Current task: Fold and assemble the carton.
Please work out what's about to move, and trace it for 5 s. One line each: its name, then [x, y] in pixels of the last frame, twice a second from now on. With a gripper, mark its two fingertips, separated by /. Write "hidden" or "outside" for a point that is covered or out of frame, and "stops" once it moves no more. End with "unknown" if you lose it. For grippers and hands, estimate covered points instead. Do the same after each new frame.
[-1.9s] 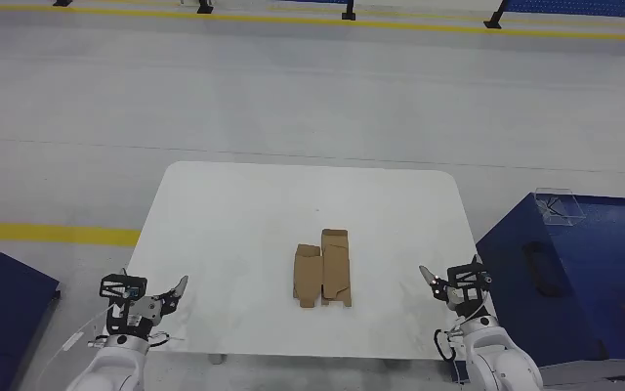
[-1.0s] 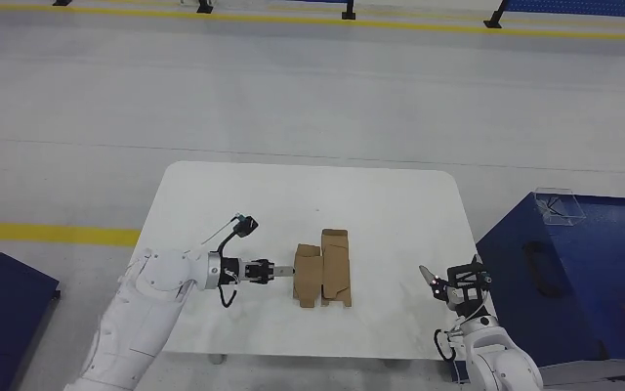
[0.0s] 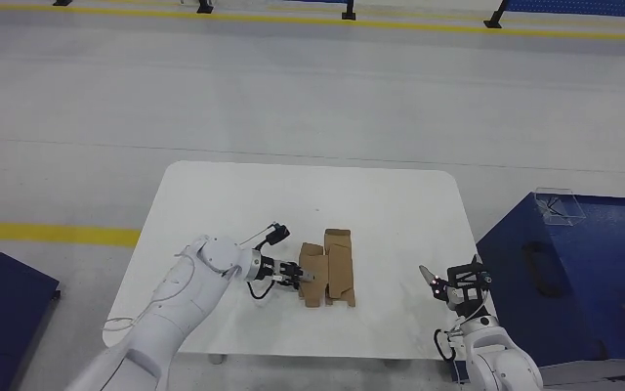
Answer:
brown cardboard carton: [327, 271] [336, 257] [310, 264] [305, 267] [310, 272] [324, 279] [339, 276] [343, 274] [355, 260] [372, 236] [393, 212]
robot's left gripper: [304, 281]/[316, 277] [316, 266]/[317, 266] [284, 281]/[284, 281] [280, 285]/[280, 285] [284, 291]/[284, 291] [298, 296]/[298, 296] [283, 283]/[282, 284] [219, 266]/[207, 264] stops
robot's right gripper: [417, 268]/[474, 257] [417, 268]/[474, 257] [417, 268]/[474, 257] [414, 267]/[471, 256] [393, 239]/[393, 258] [348, 268]/[344, 280] [357, 266]/[357, 266] [368, 263]/[367, 263] [385, 244]/[384, 244] [413, 234]/[412, 234] [420, 208]/[419, 209]

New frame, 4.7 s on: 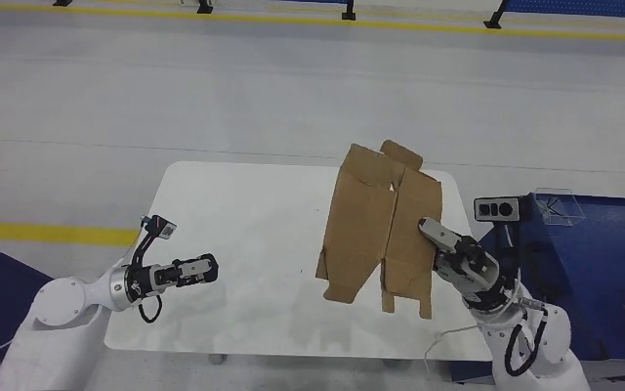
brown cardboard carton: [379, 227] [403, 202] [427, 176] [435, 188] [367, 257] [369, 248] [410, 208] [343, 275] [357, 257] [367, 238] [331, 251]
robot's right gripper: [418, 221]/[416, 221] [410, 227]/[410, 228] [397, 228]/[397, 229] [435, 200]/[434, 200] [395, 265]/[394, 265] [408, 250]/[408, 249] [404, 228]/[405, 226] [353, 286]/[353, 285] [391, 261]/[392, 260] [371, 252]/[371, 251] [357, 247]/[356, 247]

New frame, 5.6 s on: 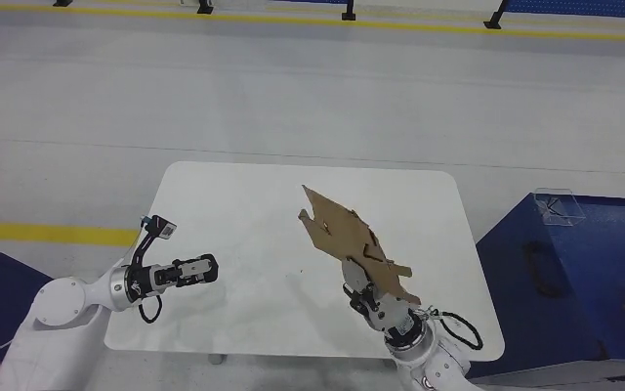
brown cardboard carton: [353, 243] [355, 247] [357, 251] [354, 253] [325, 271] [288, 302] [283, 308] [283, 318] [286, 331] [307, 304] [338, 266]
robot's left gripper: [219, 266]/[207, 264] [219, 266]/[207, 264] [219, 266]/[207, 264] [219, 266]/[207, 264] [224, 263]/[216, 261] [253, 297]/[255, 303] [263, 304]/[262, 305] [273, 322]/[273, 322] [272, 330]/[272, 330] [269, 324]/[267, 338] [252, 250]/[271, 303]
robot's right gripper: [350, 254]/[349, 255] [364, 243]/[364, 244] [379, 251]/[378, 252] [381, 249]/[381, 250] [330, 277]/[330, 277] [303, 297]/[304, 297] [299, 297]/[301, 295] [340, 266]/[320, 293] [319, 268]/[307, 289] [328, 258]/[328, 258] [350, 248]/[350, 248]

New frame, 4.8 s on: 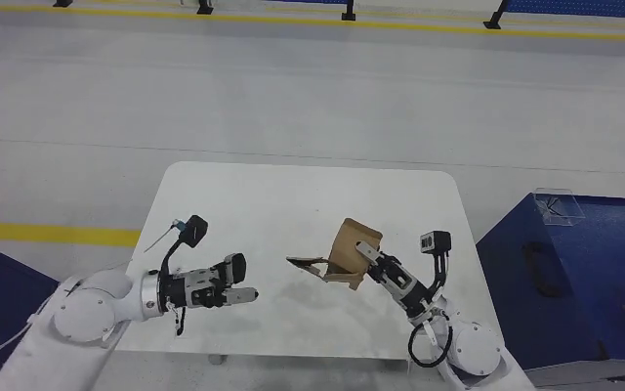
brown cardboard carton: [342, 261] [331, 274] [323, 283] [320, 286] [318, 281] [317, 269] [330, 269] [326, 274] [316, 280] [307, 280] [306, 275]
robot's left gripper: [248, 265]/[254, 296] [276, 269]/[298, 336] [306, 308]/outside [307, 298]/[318, 380] [279, 281]/[291, 350] [259, 259]/[277, 323] [218, 234]/[274, 297] [234, 245]/[291, 299] [247, 245]/[302, 297] [276, 259]/[283, 265] [281, 264]/[282, 265]
robot's right gripper: [355, 242]/[355, 242] [344, 250]/[344, 250] [320, 260]/[320, 260] [312, 265]/[312, 265] [333, 245]/[333, 245] [333, 242]/[333, 243] [341, 228]/[341, 229] [330, 236]/[329, 236] [320, 240]/[320, 241] [314, 245]/[313, 246] [339, 226]/[301, 269]

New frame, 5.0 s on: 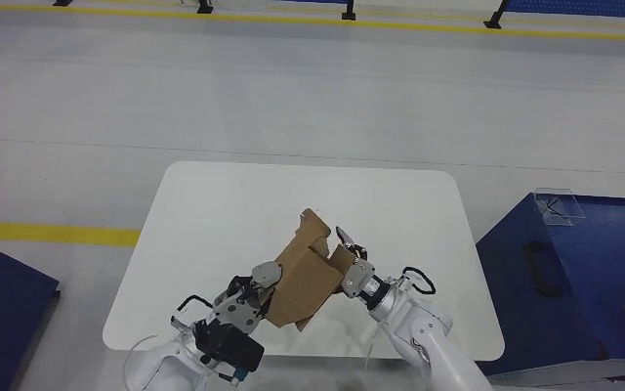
brown cardboard carton: [306, 275] [293, 269] [293, 271] [305, 273] [320, 278] [324, 289] [328, 295] [329, 298] [334, 294] [345, 277] [355, 261]
robot's left gripper: [281, 264]/[282, 265] [269, 242]/[270, 242] [281, 251]/[282, 252] [291, 270]/[291, 269] [301, 284]/[301, 283] [304, 294]/[304, 294] [308, 306]/[309, 305] [310, 305]/[310, 305] [315, 315]/[315, 314] [314, 317]/[315, 316] [255, 248]/[253, 214]
robot's right gripper: [339, 226]/[301, 269] [416, 209]/[361, 255] [423, 208]/[364, 254] [443, 197]/[382, 244] [406, 216]/[362, 271] [382, 235]/[342, 300] [365, 239]/[336, 286] [357, 250]/[334, 291] [351, 262]/[338, 284] [340, 276]/[340, 277] [366, 245]/[366, 245]

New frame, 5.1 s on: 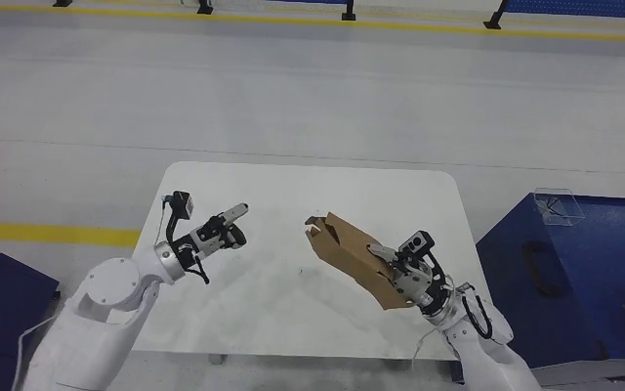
brown cardboard carton: [357, 258] [353, 269] [357, 271] [359, 272] [363, 272] [366, 272] [368, 271] [369, 272] [373, 276] stops
robot's left gripper: [245, 232]/[245, 205] [223, 193]/[232, 198] [295, 238]/[332, 274] [326, 253]/[362, 295] [336, 259]/[372, 305] [244, 219]/[274, 223] [275, 251]/[309, 259] [284, 254]/[320, 262] [276, 251]/[311, 255] [273, 237]/[304, 245] [285, 258]/[314, 267]
robot's right gripper: [366, 245]/[365, 245] [359, 266]/[358, 266] [362, 272]/[362, 272] [360, 274]/[360, 274] [354, 283]/[354, 283] [387, 258]/[387, 258] [386, 258]/[385, 258] [385, 260]/[385, 260] [388, 264]/[387, 264] [392, 259]/[392, 259] [391, 268]/[390, 268]

